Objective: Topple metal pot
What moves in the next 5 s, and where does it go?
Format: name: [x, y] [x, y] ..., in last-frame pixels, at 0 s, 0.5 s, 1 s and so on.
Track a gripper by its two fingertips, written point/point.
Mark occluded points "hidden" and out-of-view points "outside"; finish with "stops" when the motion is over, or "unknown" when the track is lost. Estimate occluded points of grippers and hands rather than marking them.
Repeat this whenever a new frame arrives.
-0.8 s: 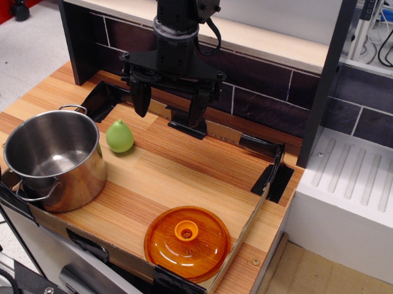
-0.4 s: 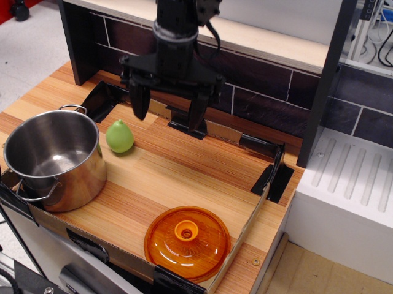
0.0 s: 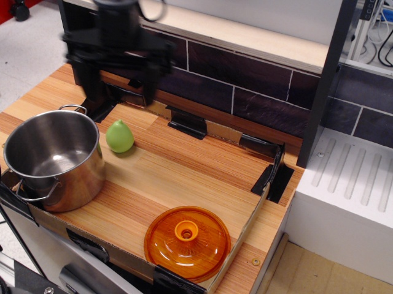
metal pot: [55, 160] [55, 160] [55, 160] [55, 160] [62, 159] [79, 155] [126, 139] [173, 123] [180, 126] [173, 133] [174, 134]
black robot gripper: [93, 100]/[148, 105] [38, 103]/[96, 107] [21, 131]/[73, 138] [3, 160]/[50, 169] [8, 159]/[37, 164] [28, 148]/[41, 149] [87, 126]/[98, 129] [145, 105]/[156, 108] [165, 111]/[172, 117] [164, 122]/[169, 129] [176, 142]/[190, 160]

